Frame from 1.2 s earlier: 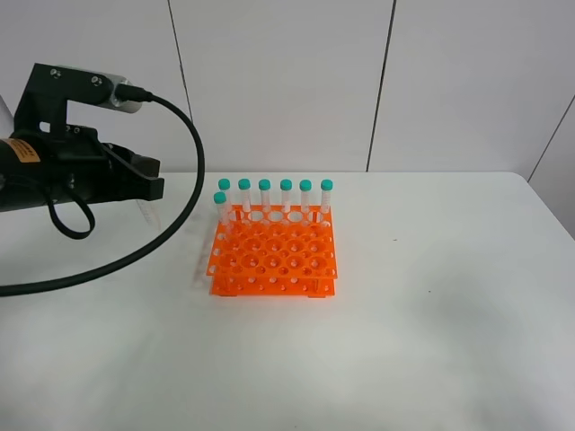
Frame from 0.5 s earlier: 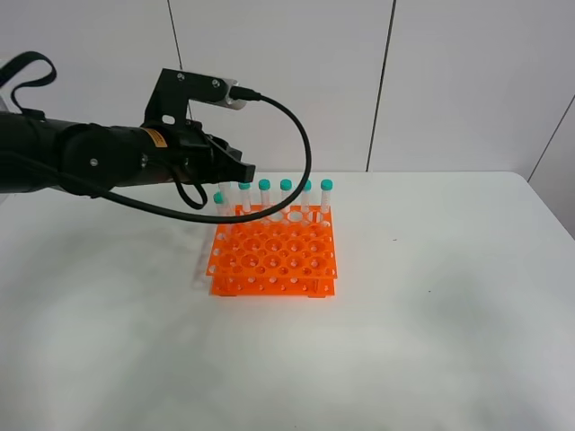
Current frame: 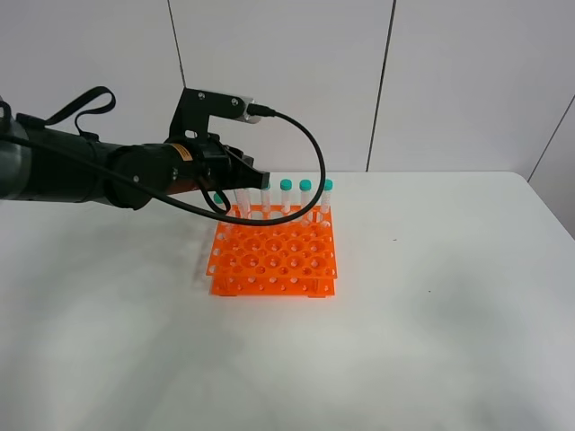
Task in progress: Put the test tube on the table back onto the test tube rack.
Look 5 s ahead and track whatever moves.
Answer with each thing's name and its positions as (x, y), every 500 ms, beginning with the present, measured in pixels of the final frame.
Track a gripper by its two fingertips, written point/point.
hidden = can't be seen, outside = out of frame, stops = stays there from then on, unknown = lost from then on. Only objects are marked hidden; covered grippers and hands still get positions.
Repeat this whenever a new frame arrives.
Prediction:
clear test tube with green cap: (241, 193) (248, 197) (243, 198) (243, 198) (243, 200) (243, 202) (244, 207) (246, 214) stops
black robot gripper: (267, 181)/(253, 165) (276, 187)/(262, 169) (270, 189)/(257, 171) (270, 188)/(256, 172) (271, 189)/(257, 174) (272, 192)/(259, 176) (274, 197)/(260, 181) (275, 204)/(260, 187) stops

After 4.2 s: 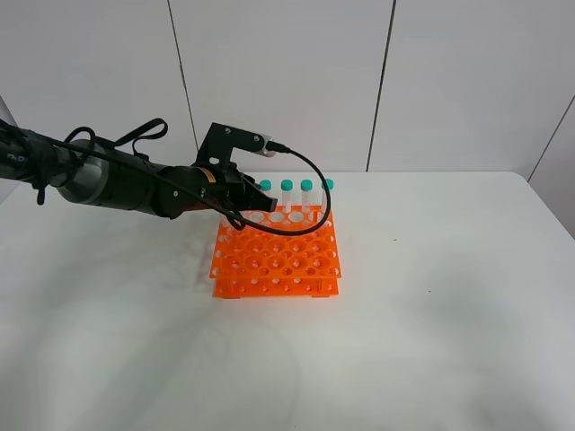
black robot gripper: (275, 206)/(261, 189) (275, 205)/(261, 188) (274, 204)/(261, 187) (274, 202)/(261, 185) (273, 192)/(262, 175) (250, 163)/(238, 143) (195, 146)/(186, 125) (157, 157)/(147, 135) outside outside outside

